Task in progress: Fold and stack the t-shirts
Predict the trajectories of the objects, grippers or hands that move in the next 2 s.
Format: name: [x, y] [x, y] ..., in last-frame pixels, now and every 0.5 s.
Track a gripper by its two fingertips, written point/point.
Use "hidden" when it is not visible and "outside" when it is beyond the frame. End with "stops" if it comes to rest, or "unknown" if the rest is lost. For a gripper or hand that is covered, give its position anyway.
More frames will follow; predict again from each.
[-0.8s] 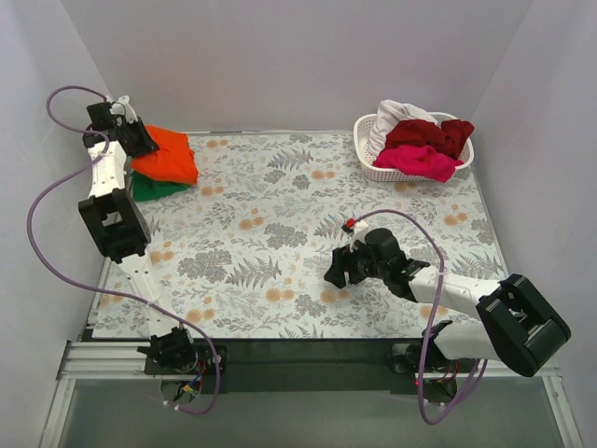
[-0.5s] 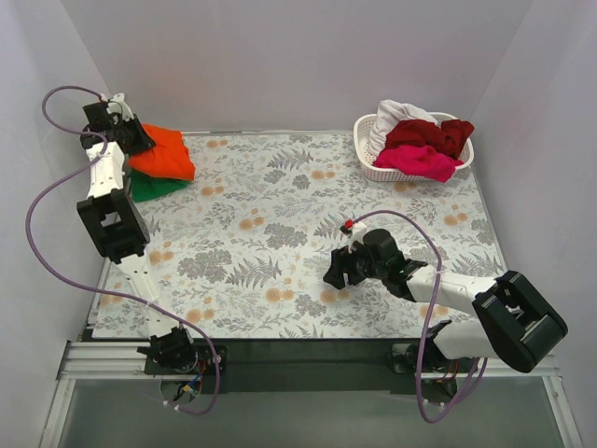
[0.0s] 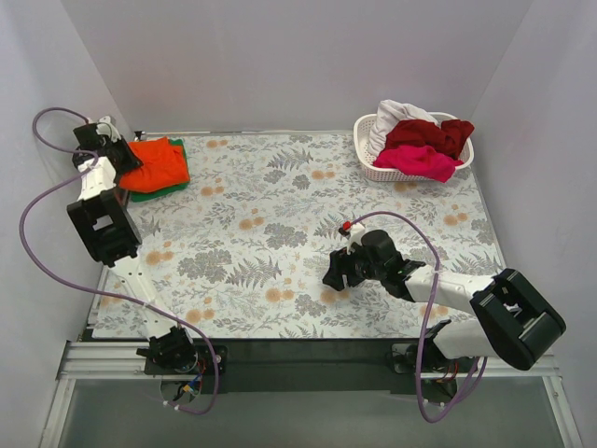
robot's left gripper: [139, 165]/[143, 163] [142, 171]/[146, 169] [134, 168]/[162, 157] [107, 136]/[138, 117] [217, 187]/[252, 176]
robot's right gripper: [322, 280]/[337, 271] [319, 282]/[333, 273] [316, 281]/[330, 271] [316, 276]/[334, 264] [325, 253]/[351, 240]

